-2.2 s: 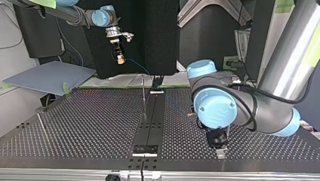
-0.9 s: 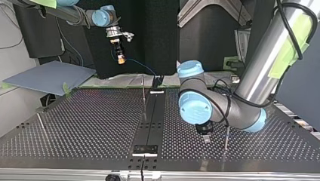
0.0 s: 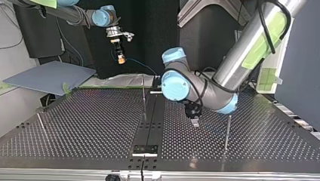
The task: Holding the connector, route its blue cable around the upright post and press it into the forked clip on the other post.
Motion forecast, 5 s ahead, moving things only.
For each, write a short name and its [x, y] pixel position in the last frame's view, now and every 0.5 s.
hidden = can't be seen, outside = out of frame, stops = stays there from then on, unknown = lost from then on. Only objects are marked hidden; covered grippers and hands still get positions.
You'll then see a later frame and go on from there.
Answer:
blue cable with connector: [181, 108] [181, 108] [181, 108] [181, 108] [181, 108] [181, 108] [182, 106] [184, 105] [186, 104] stops
robot's left gripper: [197, 121] [188, 113] [180, 105] [176, 98] [177, 91] [172, 94] [175, 91] [174, 85] [171, 82] [168, 78] [160, 77]
robot's right gripper: [122, 60] [122, 60] [122, 60] [123, 60] [123, 61] [123, 61] [123, 61] [123, 61] [122, 62] [120, 65] [118, 66]

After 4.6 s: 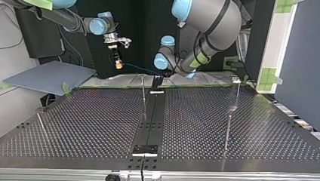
robot's left gripper: [167, 78] [158, 77] [159, 78] [159, 78] [159, 78] [157, 78] [154, 77] stops
robot's right gripper: [120, 65] [118, 67] [117, 67] [117, 68] [115, 69] [116, 69] [115, 70] [114, 73] [115, 74] [113, 76] [113, 76]

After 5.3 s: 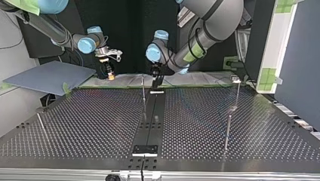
robot's left gripper: [154, 79] [154, 82] [153, 85] [152, 88] [153, 92] [155, 94] [156, 94] [156, 94] [157, 92] [156, 84] [153, 78]
robot's right gripper: [112, 76] [110, 78] [109, 80] [107, 84] [107, 87] [108, 88] stops

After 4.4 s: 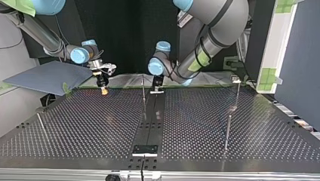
robot's left gripper: [157, 87] [154, 78] [149, 72] [152, 66] stops
robot's right gripper: [106, 91] [106, 90] [109, 88] [109, 81] [111, 79] [111, 79] [111, 79] [111, 80] [112, 80] [117, 76] [119, 74]

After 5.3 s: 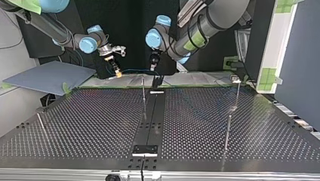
robot's left gripper: [153, 67] [153, 71] [154, 73] [155, 75] [153, 75] [152, 76] [151, 77] [151, 77] [151, 76] [152, 80] [151, 85]
robot's right gripper: [119, 74] [120, 74] [120, 74] [120, 74] [120, 74] [119, 75] [117, 79] [118, 81] [119, 80] [118, 81] [116, 83]

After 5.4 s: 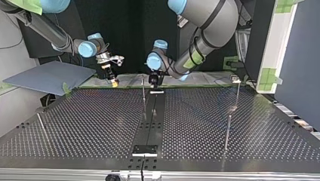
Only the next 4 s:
robot's left gripper: [152, 87] [152, 87] [152, 85] [150, 81] [149, 76] [146, 72] [146, 72] [145, 70] [140, 67]

